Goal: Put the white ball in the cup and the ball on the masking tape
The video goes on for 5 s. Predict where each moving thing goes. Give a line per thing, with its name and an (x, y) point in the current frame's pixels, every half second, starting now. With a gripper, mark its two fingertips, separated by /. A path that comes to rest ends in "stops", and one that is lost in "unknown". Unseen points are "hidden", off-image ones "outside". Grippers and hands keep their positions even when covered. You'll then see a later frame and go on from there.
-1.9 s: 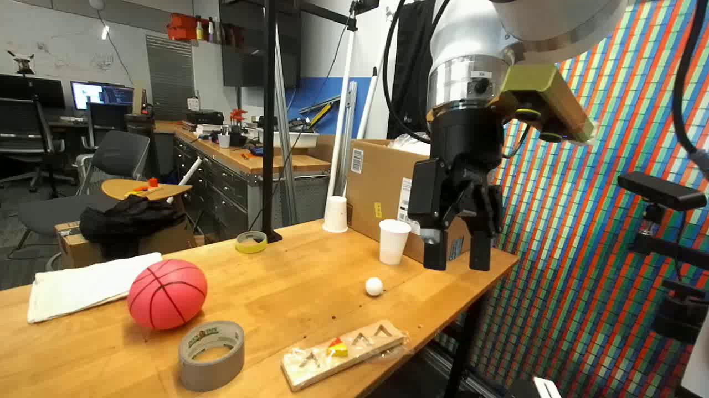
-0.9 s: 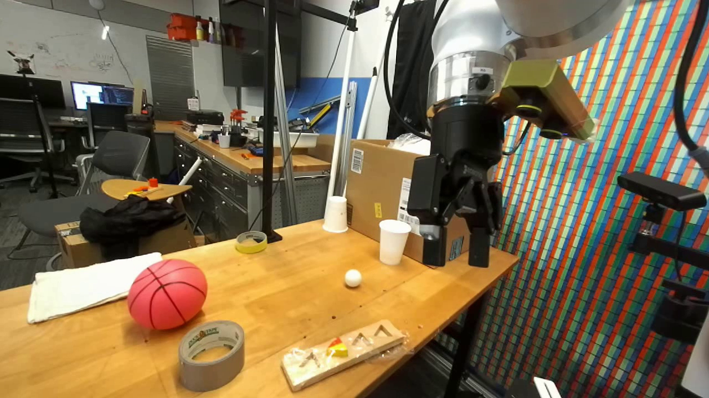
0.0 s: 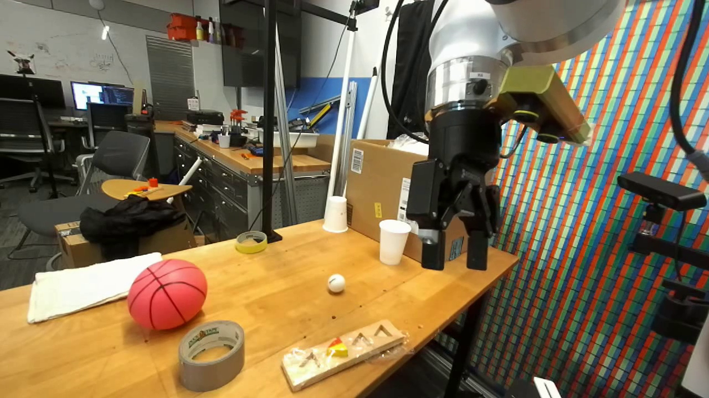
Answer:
gripper: (476, 267)/(436, 269) (413, 254)/(377, 254) (355, 229)/(323, 233) (344, 217)/(317, 230) (360, 229)/(331, 241) (355, 239)/(323, 248) (358, 249)/(326, 258) (360, 266)/(327, 277) (351, 268)/(318, 279) (345, 269)/(313, 280) (353, 269)/(322, 279)

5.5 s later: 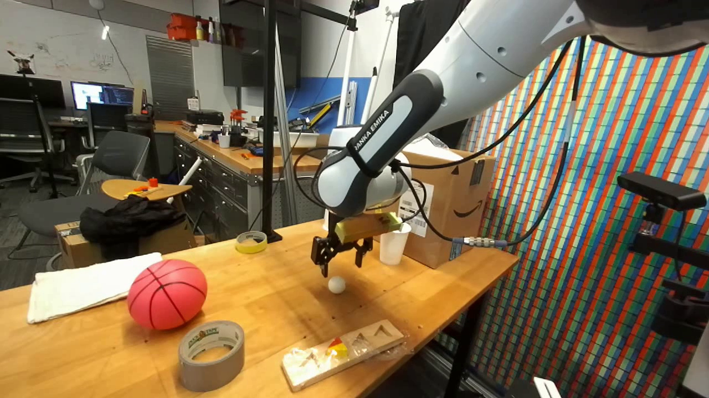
small white ball: (337, 284) (342, 284) (344, 288) (346, 293) (350, 296) (347, 298) (340, 299) (334, 301) (341, 301) stops
gripper: (357, 266)/(326, 275) (361, 272)/(330, 283) (361, 274)/(330, 285) (370, 275)/(338, 287) (374, 282)/(342, 295) (378, 292)/(344, 307) (373, 293)/(339, 307) (362, 293)/(327, 308) (350, 292)/(314, 307) stops

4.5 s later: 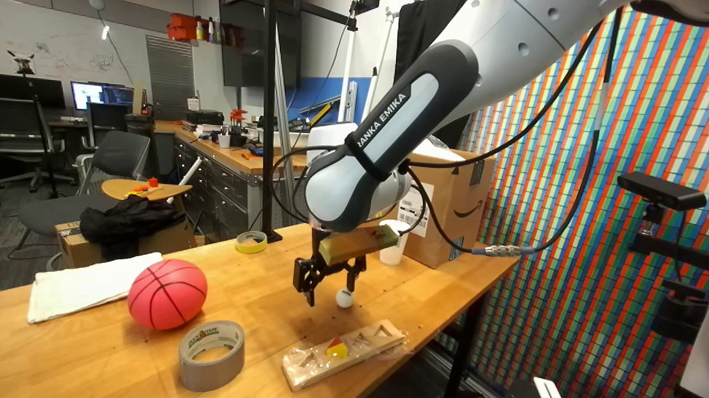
small white ball: (345, 298) (342, 300) (339, 301) (340, 303) (337, 294) (332, 250) (339, 207) hidden hidden hidden hidden
gripper: (349, 289)/(313, 304) (352, 289)/(316, 302) (352, 295)/(321, 307) (345, 300)/(330, 306) (343, 295)/(327, 301) (336, 250)/(321, 255) (342, 202)/(328, 206) (371, 193)/(358, 198) (387, 192)/(374, 196) (388, 192)/(376, 197) (393, 195)/(380, 199)

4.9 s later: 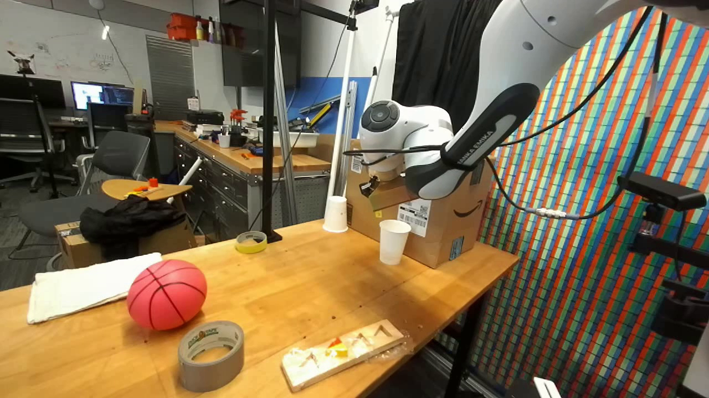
gripper: (392, 195)/(379, 199) (397, 199)/(384, 203) (399, 200)/(386, 205) (405, 197)/(376, 206) (376, 205)/(342, 209) (317, 217)/(273, 217) (253, 239)/(192, 249) (213, 238)/(146, 259) (187, 250)/(120, 274) (178, 254)/(116, 280) (198, 249)/(148, 271)

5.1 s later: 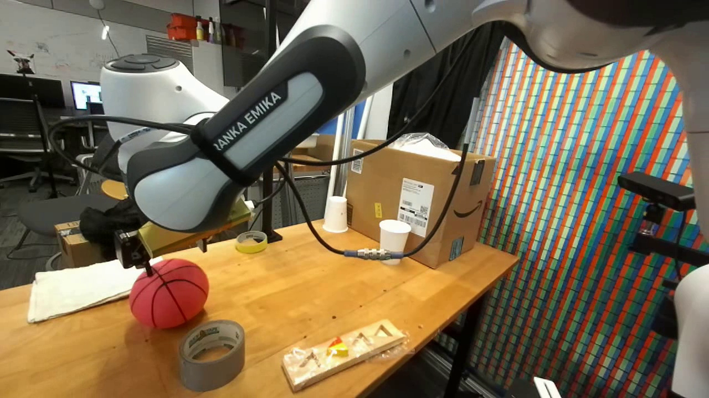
pink toy basketball: (170, 293) (179, 289) (185, 285) (188, 278) (195, 278) (206, 287) (217, 296) (214, 315) (206, 323) (199, 321) (194, 321)
gripper: (200, 249)/(150, 272) (193, 256)/(171, 267) (193, 255)/(189, 256) (195, 249)/(192, 251) (202, 232)/(198, 233) (213, 230)/(210, 231) (229, 252)/(225, 254) (224, 271)/(220, 273) (214, 279)/(210, 281) (207, 273)/(203, 276) (200, 274)/(195, 277)

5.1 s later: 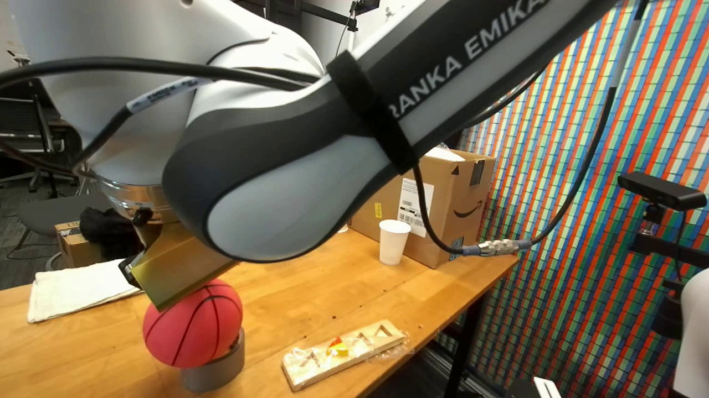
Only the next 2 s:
pink toy basketball: (193, 322) (184, 324) (181, 321) (207, 318) (209, 318)
gripper: (198, 276)/(194, 279) (211, 265)/(180, 283) (232, 241)/(172, 271) (260, 229)/(208, 251) (279, 224)/(230, 240)

